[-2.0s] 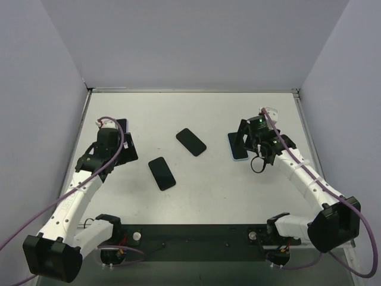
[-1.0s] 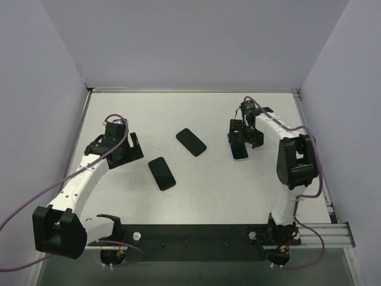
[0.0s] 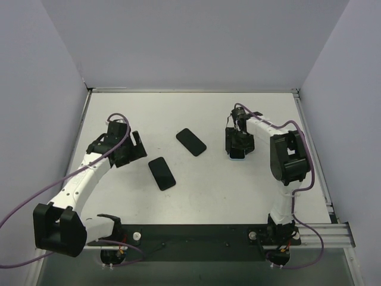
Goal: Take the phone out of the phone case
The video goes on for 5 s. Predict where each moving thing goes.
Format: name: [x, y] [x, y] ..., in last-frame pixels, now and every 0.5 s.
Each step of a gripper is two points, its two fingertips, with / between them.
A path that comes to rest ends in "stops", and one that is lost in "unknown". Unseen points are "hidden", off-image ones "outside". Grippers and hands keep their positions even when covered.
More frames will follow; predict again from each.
light blue phone: [237, 146] [225, 157] [206, 168] [202, 170] [199, 161] [192, 147] [190, 141] [187, 133] [183, 119] [178, 103] [176, 88]
light blue phone case: [237, 146] [225, 157] [206, 168] [202, 170] [199, 161] [192, 147] [190, 141] [187, 133] [183, 119] [178, 103] [176, 88]
robot's left gripper: [129, 162]/[145, 155] [158, 151]/[171, 144] [183, 162]/[194, 153] [196, 166]/[202, 161] [199, 159]/[200, 157] [188, 138]/[188, 137] [184, 136]/[184, 134] [181, 127]/[181, 126] [178, 113]/[178, 112] [171, 96]/[171, 95] [168, 83]/[168, 82]
robot's right gripper: [230, 154]/[244, 154] [215, 165]/[229, 168] [199, 176]/[212, 179] [196, 177]/[209, 180] [195, 169]/[210, 172] [205, 148]/[212, 152] [202, 148]/[203, 149] [201, 137]/[201, 138] [200, 121]/[199, 123] [198, 101]/[196, 103] [197, 85]/[195, 87]

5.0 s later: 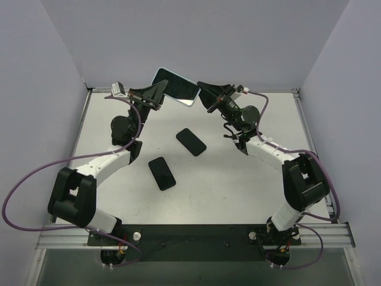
light blue phone: [176, 87] [175, 74] [181, 86] [184, 94] [189, 102] [202, 115] [225, 139] [229, 161] [224, 161] [220, 160] [219, 160]
light blue phone case: [176, 87] [175, 74] [181, 86] [184, 94] [189, 102] [203, 116] [226, 139] [229, 161] [225, 161] [221, 160] [220, 160]
robot's left gripper: [168, 81]/[167, 80] [166, 67]/[165, 67] [174, 77]/[173, 76] [181, 85]/[180, 84] [187, 90]/[186, 89] [197, 113]/[197, 107] [204, 136]/[208, 129] [206, 162]/[215, 155] [209, 168]/[217, 162] [209, 165]/[219, 161] [209, 165]/[219, 162]
robot's right gripper: [197, 83]/[195, 85] [196, 71]/[194, 73] [200, 89]/[199, 91] [200, 101]/[200, 103] [194, 112]/[194, 114] [204, 128]/[205, 129] [234, 148]/[236, 149] [232, 170]/[235, 170] [225, 170]/[228, 170] [221, 170]/[224, 170] [218, 169]/[220, 169]

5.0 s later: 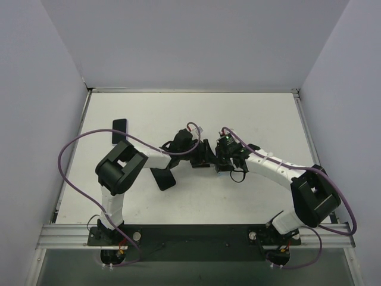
light blue phone: [218, 160] [219, 161] [220, 161] [221, 158] [207, 158] [228, 169] [243, 180] [246, 184] stops
light blue phone case: [220, 160] [221, 161] [223, 162] [234, 157] [243, 147] [263, 141] [269, 140] stops
robot's left gripper: [209, 165]/[219, 162] [216, 163]/[219, 163] [220, 166]/[220, 166] [215, 162]/[215, 162] [202, 161]/[202, 161] [223, 170]/[223, 170] [240, 180]/[240, 180] [219, 173]/[234, 177] [169, 153]/[185, 151] [148, 154]/[162, 146] [150, 154]/[163, 147]
robot's right gripper: [218, 169]/[220, 169] [216, 169]/[219, 169] [221, 172]/[223, 172] [231, 167]/[233, 167] [244, 156]/[247, 157] [264, 134]/[270, 143] [268, 132]/[280, 146] [241, 135]/[257, 144] [201, 144]/[218, 142] [188, 151]/[204, 145] [191, 153]/[207, 146]

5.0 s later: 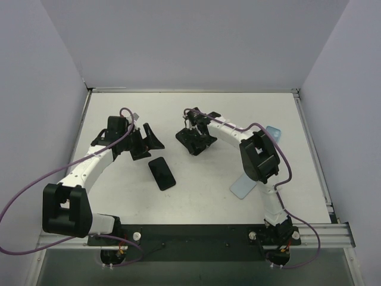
black phone: [191, 142] [191, 141] [193, 145] [196, 154] [196, 157] [197, 153] [196, 142] [196, 132] [191, 127] [191, 126] [187, 121]
black phone case: [191, 142] [191, 141] [193, 145] [196, 154] [196, 157] [197, 153] [196, 142] [196, 132] [191, 127] [191, 126] [187, 121]
robot's left gripper: [150, 154]/[163, 147] [152, 155]/[165, 147] [158, 157]/[170, 148] [176, 159]/[186, 149] [187, 158]/[193, 151] [193, 150]/[194, 149] [196, 129]/[197, 128] [193, 124]/[193, 123] [188, 119]/[188, 118] [188, 119]/[188, 118] [185, 116]/[184, 114]
robot's right gripper: [191, 153]/[207, 146] [188, 152]/[203, 144] [190, 152]/[202, 147] [192, 162]/[205, 159] [191, 166]/[204, 164] [192, 161]/[206, 160] [206, 140]/[214, 145] [204, 136]/[205, 138] [207, 134]/[207, 136] [204, 133]/[204, 136] [201, 127]/[200, 129]

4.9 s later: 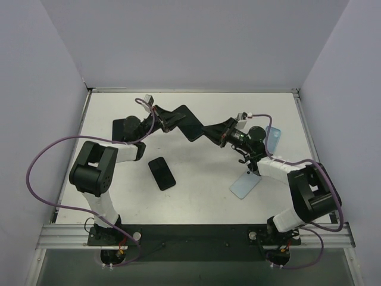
black phone: [188, 123] [182, 102] [177, 90] [174, 80] [173, 75] [165, 64] [166, 55] [177, 70] [176, 74] [175, 80] [174, 87]
black phone case: [188, 123] [182, 102] [177, 90] [174, 80] [173, 75] [165, 64] [166, 55] [177, 70] [176, 74] [175, 80] [174, 87]
robot's left gripper: [186, 116]/[185, 115] [180, 97]/[179, 96] [172, 83]/[171, 82] [168, 73]/[167, 72] [167, 68]/[166, 67] [158, 58]/[157, 57] [158, 48]/[157, 47] [171, 61]/[170, 60] [172, 66]/[171, 65] [173, 70]/[173, 69] [176, 75]/[175, 74]
robot's right gripper: [202, 128]/[201, 130] [199, 105]/[198, 107] [195, 86]/[193, 89] [194, 75]/[191, 77] [195, 69]/[192, 72] [188, 56]/[185, 58] [191, 47]/[187, 49] [201, 70]/[198, 72] [198, 78]/[198, 80] [191, 93]/[191, 94] [185, 102]/[186, 104]

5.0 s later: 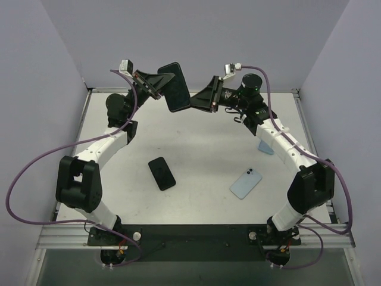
black phone: [174, 87] [175, 93] [190, 115] [213, 137] [193, 138] [187, 147] [205, 155] [206, 153] [209, 152] [207, 152] [205, 152]
black phone case: [174, 87] [175, 93] [191, 115] [214, 137] [193, 138] [188, 147] [205, 155] [207, 153] stops
robot's left gripper: [176, 75]/[175, 74] [174, 78]/[173, 77] [189, 119]/[190, 110] [191, 134]/[196, 127] [190, 150]/[199, 142] [191, 162]/[200, 156] [195, 165]/[204, 161] [198, 164]/[206, 161] [204, 161]/[210, 160] [199, 161]/[204, 161] [196, 162]/[200, 161]
robot's right gripper: [186, 102]/[186, 104] [184, 102]/[184, 104] [201, 127]/[202, 128] [223, 140]/[225, 141] [215, 158]/[217, 158] [209, 163]/[211, 162] [207, 161]/[209, 160] [206, 161]/[208, 161] [210, 161]/[212, 161] [205, 160]/[207, 160] [201, 159]/[203, 159]

